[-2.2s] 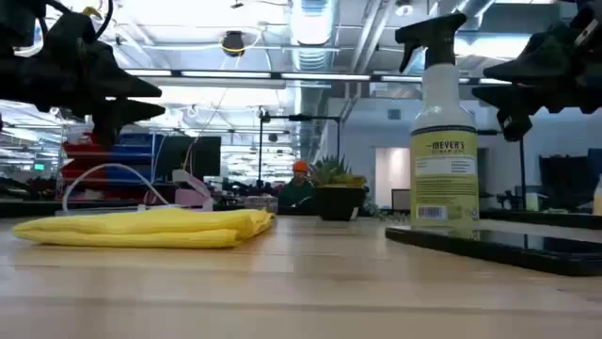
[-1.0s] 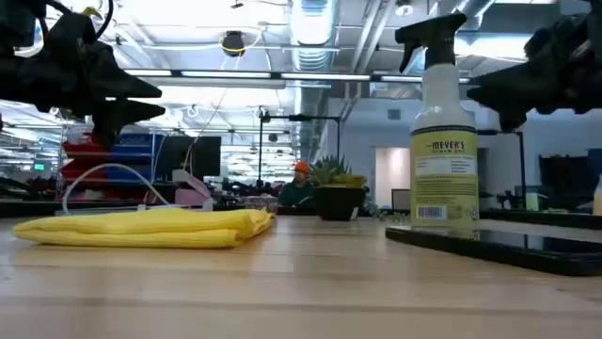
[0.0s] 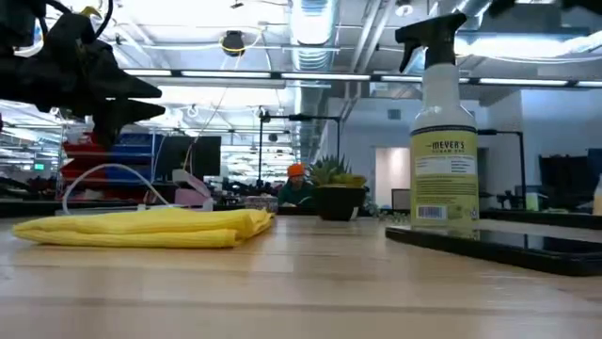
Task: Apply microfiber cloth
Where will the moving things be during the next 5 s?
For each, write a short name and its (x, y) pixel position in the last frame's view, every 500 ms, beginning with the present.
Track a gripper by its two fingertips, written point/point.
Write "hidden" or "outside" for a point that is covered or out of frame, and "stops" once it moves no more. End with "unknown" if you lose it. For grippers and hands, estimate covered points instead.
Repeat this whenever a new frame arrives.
spray bottle with yellow label: (443, 134) (443, 134) (443, 134) (443, 134) (443, 133) (442, 133) (368, 47) (567, 104) (542, 133) (536, 137) (536, 137)
right gripper: (503, 2)/(489, 13) (502, 16)/(490, 17) (500, 30)/(490, 20) (491, 43)/(485, 26) (456, 53)/(455, 42) (420, 62)/(425, 58) outside outside outside outside outside

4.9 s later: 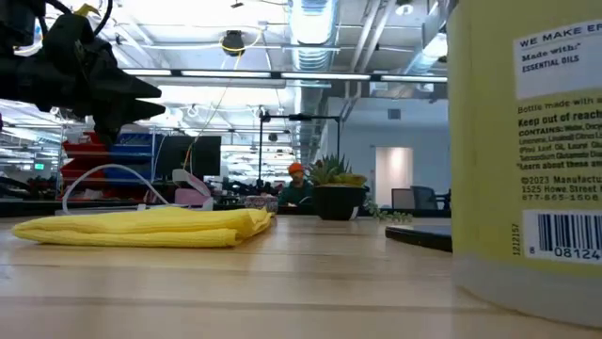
black smartphone: (503, 248) (503, 248) (503, 248) (451, 240) (398, 233) (377, 230) (380, 228) (388, 217) (383, 192) (389, 139) (377, 112)
yellow microfiber cloth: (149, 228) (149, 228) (149, 228) (149, 228) (149, 228) (149, 228) (154, 228) (166, 228) (166, 228) (179, 229) (239, 233)
left gripper: (162, 93)/(166, 110) (161, 89)/(165, 111) (160, 88)/(163, 110) (188, 96)/(185, 111) (216, 105)/(207, 111) (269, 166)/(255, 161) (324, 229)/(307, 219) (340, 216)/(325, 209) (306, 158)/(291, 153) (191, 164)/(163, 156) (238, 216)/(195, 210)
right gripper: outside outside outside outside (394, 175)/(451, 184) (396, 195)/(418, 211) (367, 200)/(398, 226) (362, 197)/(394, 230) (375, 184)/(389, 206) (375, 128)/(389, 137) (362, 98)/(373, 108)

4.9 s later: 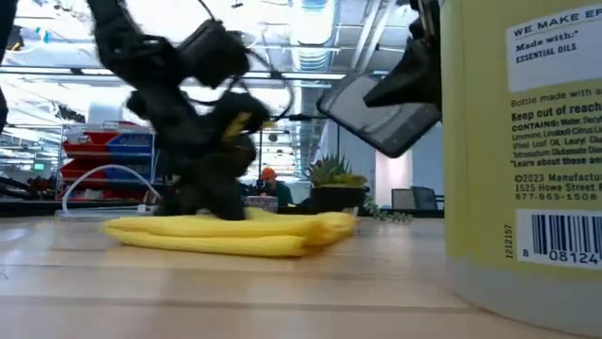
spray bottle with yellow label: (532, 139) (532, 139) (532, 139) (532, 139) (532, 139) (532, 139) (532, 139) (532, 139) (532, 139) (536, 134) (521, 75)
black smartphone: (379, 114) (367, 105) (335, 81) (299, 53) (298, 57) (298, 66) (291, 88) stops
yellow microfiber cloth: (233, 233) (263, 233) (280, 234) stops
left gripper: (240, 223)/(193, 217) (229, 185)/(202, 185) (228, 138)/(219, 146) (251, 76)/(254, 103) (299, 61)/(302, 98) (305, 93)/(304, 97) (297, 116)/(299, 112) (299, 120)/(301, 116) (303, 114)/(305, 110) (302, 120)/(304, 115) (302, 120)/(304, 115)
right gripper: (364, 100)/(375, 109) (355, 91)/(364, 101) (325, 67)/(332, 81) (294, 40)/(296, 65) (291, 44)/(298, 54) (296, 46)/(304, 58) (316, 44)/(322, 69) outside outside outside outside

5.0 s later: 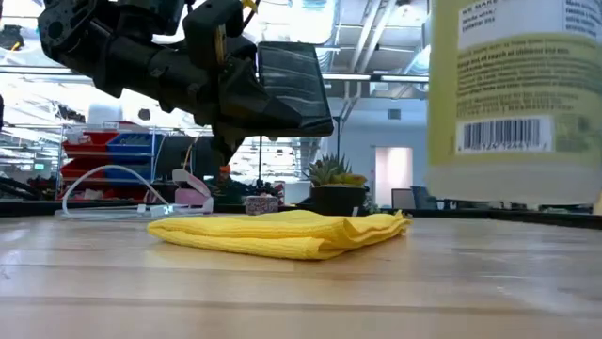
spray bottle with yellow label: (521, 75) (533, 96) (547, 106) (551, 107) (549, 107) (539, 107) (542, 108) (547, 109) (542, 109) stops
black smartphone: (294, 90) (293, 94) (293, 95) (303, 85) (325, 64) (330, 59) (331, 59) (334, 52) (347, 18) (354, 9) (368, 14)
left gripper: (302, 120)/(304, 115) (302, 124)/(304, 120) (302, 126)/(304, 121) (310, 117)/(312, 112) (328, 96)/(330, 92) (334, 85)/(335, 81) (333, 86)/(335, 82) (337, 79)/(338, 75) (353, 47)/(354, 44) (366, 37)/(367, 34) (380, 43)/(380, 39)

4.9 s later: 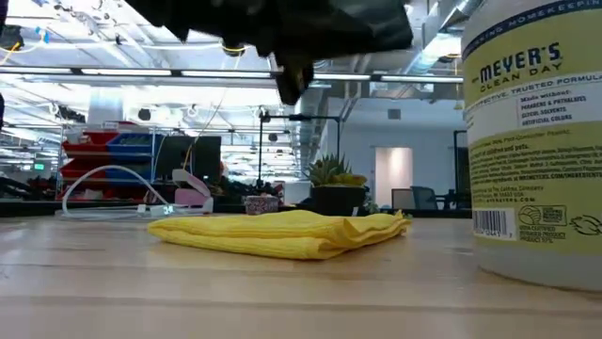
spray bottle with yellow label: (540, 109) (538, 109) (536, 109) (535, 109) (536, 109) (541, 109) (540, 109) (545, 110) (548, 113) (557, 122) (539, 132)
black smartphone: (362, 8) (393, 40) (392, 38) (391, 36) (351, 40) (316, 105) (297, 123) (290, 130) (291, 130) (293, 128) (295, 126)
left gripper: (373, 36)/(374, 32) (404, 72)/(404, 67) (402, 70)/(402, 65) (400, 68)/(400, 63) (357, 75)/(358, 69) (296, 153)/(300, 147) (271, 165)/(275, 160) (262, 169)/(266, 165) (263, 169)/(267, 165) (267, 168)/(271, 163) (270, 167)/(274, 162)
right gripper: outside outside outside outside outside outside outside outside outside (522, 57)/(541, 54) (501, 72)/(519, 67)

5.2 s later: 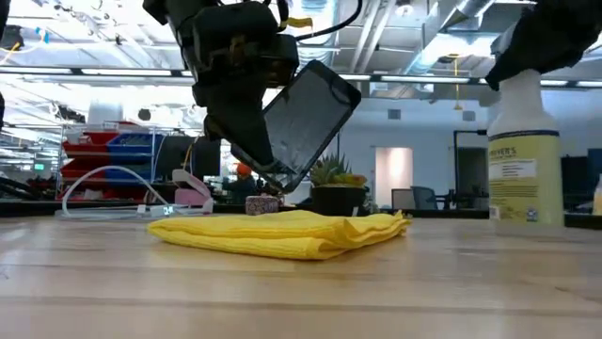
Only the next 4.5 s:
black smartphone: (295, 126) (294, 127) (285, 134) (278, 139) (276, 139) (278, 137) (281, 134) (289, 133) (304, 135) (319, 137)
left gripper: (270, 167)/(274, 162) (269, 167)/(273, 162) (256, 172)/(260, 167) (243, 175)/(250, 171) (235, 175)/(246, 172) (233, 175)/(246, 173) (237, 176)/(247, 173) (237, 177)/(244, 174) (232, 179)/(232, 174) (227, 181)/(221, 175)
right gripper: (487, 82)/(505, 75) (487, 70)/(505, 66) (521, 82)/(530, 53) (496, 95)/(504, 58) (426, 100)/(440, 81) (381, 102)/(397, 93) (354, 103)/(370, 98) (344, 105)/(356, 101) (360, 110)/(363, 100) (377, 115)/(369, 98)

